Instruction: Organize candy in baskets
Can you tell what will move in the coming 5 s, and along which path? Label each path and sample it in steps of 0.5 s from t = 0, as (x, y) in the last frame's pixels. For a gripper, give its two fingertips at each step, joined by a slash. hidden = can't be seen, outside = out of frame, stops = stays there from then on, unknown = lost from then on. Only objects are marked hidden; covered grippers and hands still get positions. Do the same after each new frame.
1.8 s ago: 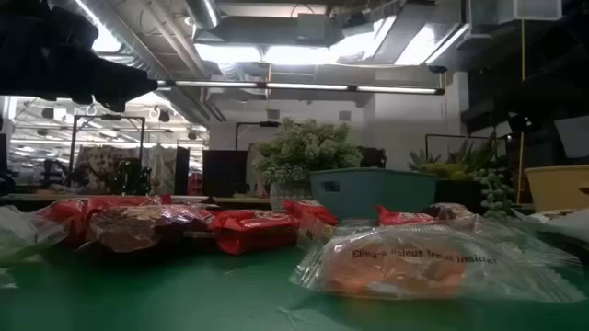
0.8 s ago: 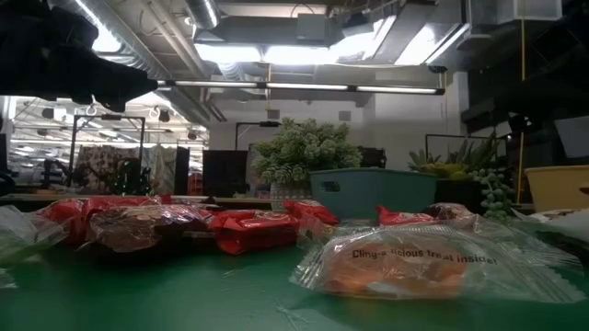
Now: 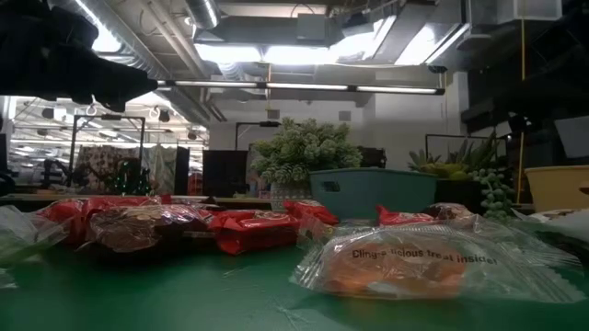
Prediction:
dark brown candy bar: (184, 204) (184, 204) (184, 204) (184, 204) (184, 204) (184, 204) (184, 204) (184, 204) (183, 204) (207, 174) (249, 123)
robot's left gripper: (155, 83)/(145, 75) (155, 82)/(145, 74) (155, 37)/(148, 23) (172, 48)/(171, 36) (210, 44)/(211, 33) (217, 104)/(221, 100) (186, 170)/(189, 171) (175, 204)/(176, 208) (178, 209)/(179, 213) (182, 206)/(184, 208) (218, 165)/(221, 165)
robot's right gripper: (510, 87)/(498, 95) (506, 65)/(494, 74) (503, 34)/(491, 45) (489, 44)/(480, 54) stops

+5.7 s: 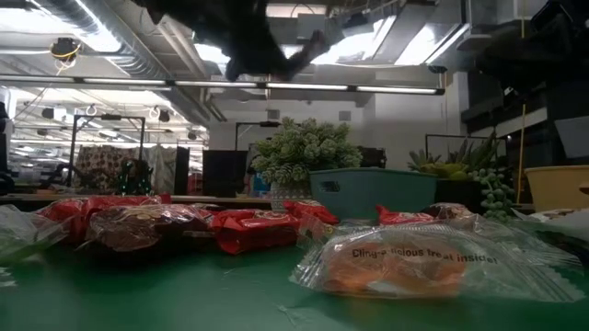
dark brown candy bar: (307, 52) hidden hidden (387, 24) (391, 90) hidden hidden hidden hidden hidden hidden
robot's left gripper: (292, 71)/(295, 64) (300, 9)/outside (304, 1)/outside (364, 75)/(373, 62) (360, 124)/(369, 115) (360, 125)/(369, 116) (354, 132)/(372, 114) (355, 130)/(373, 112) (365, 126)/(381, 103) (338, 167)/(356, 133) (282, 209)/(300, 181)
robot's right gripper: (489, 46)/(480, 56) (489, 46)/(480, 56) (489, 46)/(480, 56) (489, 46)/(480, 56) (489, 46)/(480, 56) (489, 46)/(480, 56) (489, 46)/(480, 56) (505, 1)/(492, 15) outside/(493, 2) stops

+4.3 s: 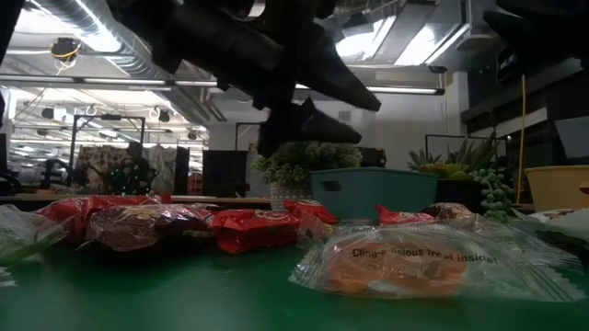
red KitKat bar: (257, 232) (257, 232) (256, 229) (255, 226) (254, 225) (257, 224) (260, 224) (238, 198) (188, 137) (138, 75) (50, 56)
red KitKat bar: (237, 222) (237, 222) (236, 222) (235, 222) (234, 222) (235, 222) (238, 222) (223, 221) (182, 219) (141, 217) (95, 248)
brown candy packet: (147, 228) (147, 228) (146, 228) (154, 228) (169, 228) (172, 228) (172, 228) (173, 227) (174, 226) stops
red candy packet: (121, 216) (121, 216) (121, 216) (119, 218) (114, 221) (114, 221) (114, 221) (114, 221) (112, 221) stops
robot's left gripper: (360, 139)/(377, 109) (289, 203)/(307, 170) (272, 214)/(289, 193) (271, 245)/(289, 233) (275, 241)/(287, 238) (294, 217)/(307, 209) (285, 222)/(296, 216) (281, 229)/(289, 225) (283, 219)/(286, 217) (223, 96)/(221, 84) (69, 58)/(63, 45)
robot's right gripper: outside/(492, 4) outside/(491, 5) outside/(491, 5) outside/(491, 7) outside/(490, 12) stops

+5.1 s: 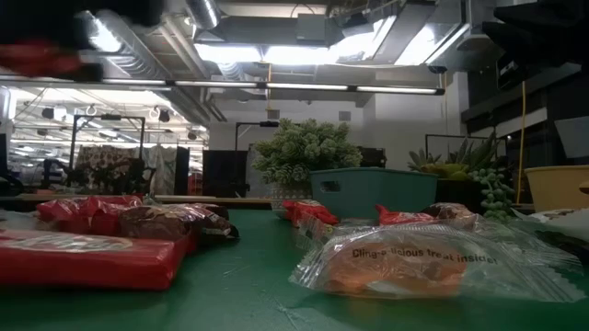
robot's left gripper: outside outside outside (15, 107)/outside (188, 121)/(201, 106) (174, 194)/(191, 190) (155, 231)/(172, 234) (157, 232)/(167, 233) (89, 169)/(92, 158) outside outside

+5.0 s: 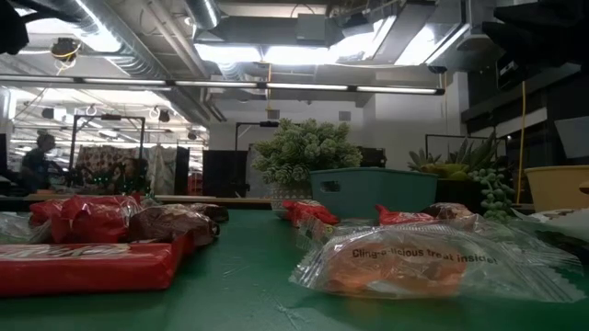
green gummy in clear wrapper: (11, 232) (11, 232) (11, 232) (11, 232) (11, 232) (11, 232) (11, 232) (10, 224) (9, 222) (17, 200) (194, 135)
robot's left gripper: outside outside outside outside (42, 79)/(10, 24) (17, 161)/outside outside outside outside outside (165, 144)/(149, 123)

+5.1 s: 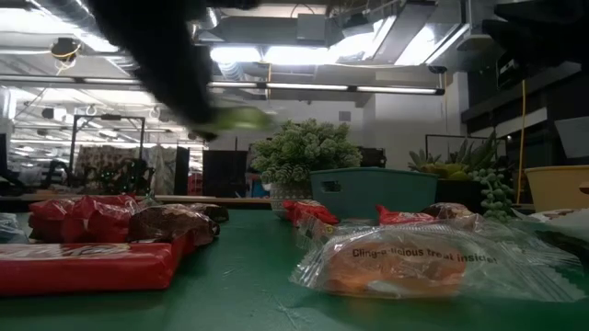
green gummy in clear wrapper: (237, 120) (348, 93) (382, 60) (388, 35) (390, 16) (390, 13) (390, 13) (389, 13) (385, 14) (382, 12) (379, 9)
robot's left gripper: (218, 140)/(214, 124) (350, 106)/(361, 96) (378, 66)/(390, 56) (389, 36)/(401, 23) (387, 32)/(400, 19) (387, 32)/(400, 18) (387, 32)/(400, 18) (387, 32)/(400, 18) (386, 38)/(398, 25) (384, 37)/(397, 24) (308, 30)/(313, 18)
robot's right gripper: outside/(490, 13) outside/(481, 13) outside/(459, 3) outside/(439, 7) outside outside/(401, 8) outside/(400, 11) outside/(390, 9) outside/(372, 11) outside/(381, 11) (390, 20)/(387, 34)

